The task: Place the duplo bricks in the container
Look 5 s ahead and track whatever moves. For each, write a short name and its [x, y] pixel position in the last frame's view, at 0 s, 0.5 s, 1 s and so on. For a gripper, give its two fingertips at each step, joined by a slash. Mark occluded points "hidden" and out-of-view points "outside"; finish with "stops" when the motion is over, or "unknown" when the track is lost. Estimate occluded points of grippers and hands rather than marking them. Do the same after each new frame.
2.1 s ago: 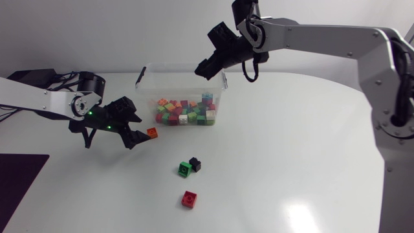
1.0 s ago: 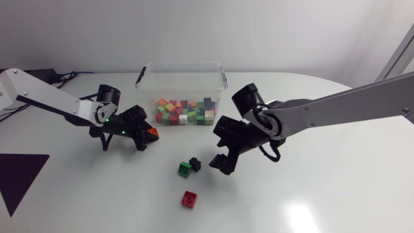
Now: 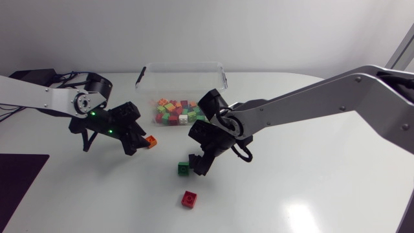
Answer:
orange duplo brick: [150, 142] [151, 142] [154, 144] [147, 135] [143, 119] [148, 82] [166, 68] [169, 81] [173, 95] [176, 106] [176, 106]
black duplo brick: [193, 161] [193, 161] [193, 161] [193, 161] [193, 161] [194, 162] [208, 148] [202, 118] [195, 87] [191, 72] [199, 110]
robot's left gripper: [147, 137]/[151, 148] [147, 138]/[155, 150] [154, 145]/[158, 150] [146, 135]/[150, 141] [143, 120]/[148, 127] [148, 84]/[154, 91] [164, 69]/[170, 74] [155, 65]/[172, 77] [134, 65]/[155, 86] [153, 111]/[165, 138] [173, 142]/[178, 169]
robot's right gripper: [193, 172]/[205, 153] [197, 171]/[209, 151] [195, 173]/[207, 153] [199, 180]/[206, 158] [193, 173]/[195, 151] [193, 173]/[193, 164] [206, 160]/[207, 151] [209, 127]/[211, 119] [196, 74]/[200, 68] [184, 71]/[189, 66] [194, 87]/[206, 73]

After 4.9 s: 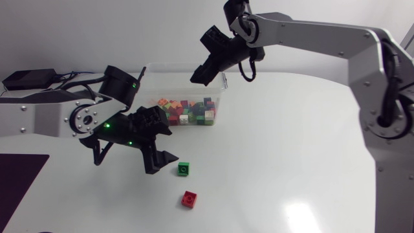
green duplo brick: [184, 169] [184, 169] [184, 169] [180, 169] [177, 170] [176, 170] [176, 170] [176, 170] [175, 173] [172, 164] [167, 145]
red duplo brick: [189, 199] [189, 199] [189, 199] [189, 199] [189, 199] [196, 192] [205, 183] [213, 174] [223, 124] [221, 92] [212, 71]
robot's left gripper: [171, 137]/[178, 164] [179, 152]/[180, 179] [186, 161]/[186, 181] [183, 171]/[183, 181] [171, 160]/[171, 169] [162, 152]/[162, 171] [164, 152]/[163, 180] [175, 162]/[173, 188] [178, 171]/[177, 182] [171, 171]/[170, 179] [164, 150]/[164, 159]
robot's right gripper: [190, 84]/[202, 72] [213, 128]/[221, 106] [223, 192]/[224, 161] [207, 217]/[211, 184] [199, 220]/[207, 190] [189, 214]/[199, 186] [188, 205]/[193, 192] [210, 186]/[213, 176] [224, 140]/[229, 132] [214, 93]/[220, 88] [208, 78]/[214, 73]

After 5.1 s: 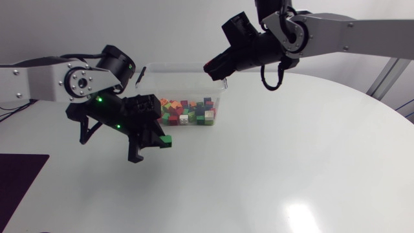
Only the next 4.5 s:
green duplo brick: [166, 141] [165, 101] [167, 73] [172, 70] [178, 102] stops
red duplo brick: [210, 67] [201, 81] [201, 93] [203, 101] stops
robot's left gripper: [164, 140]/[164, 149] [165, 107]/[167, 115] [165, 69]/[170, 74] [166, 63]/[176, 71] [142, 50]/[163, 65] [101, 52]/[129, 69] [64, 75]/[100, 89] [51, 99]/[89, 108] [48, 120]/[86, 126] [50, 137]/[86, 140]
robot's right gripper: [204, 74]/[210, 69] [195, 81]/[202, 77] [203, 80]/[222, 69] [216, 88]/[237, 74] [242, 84]/[265, 68] [283, 85]/[313, 69] [305, 103]/[343, 88] [319, 123]/[360, 109] [324, 139]/[365, 129] [323, 144]/[362, 140]

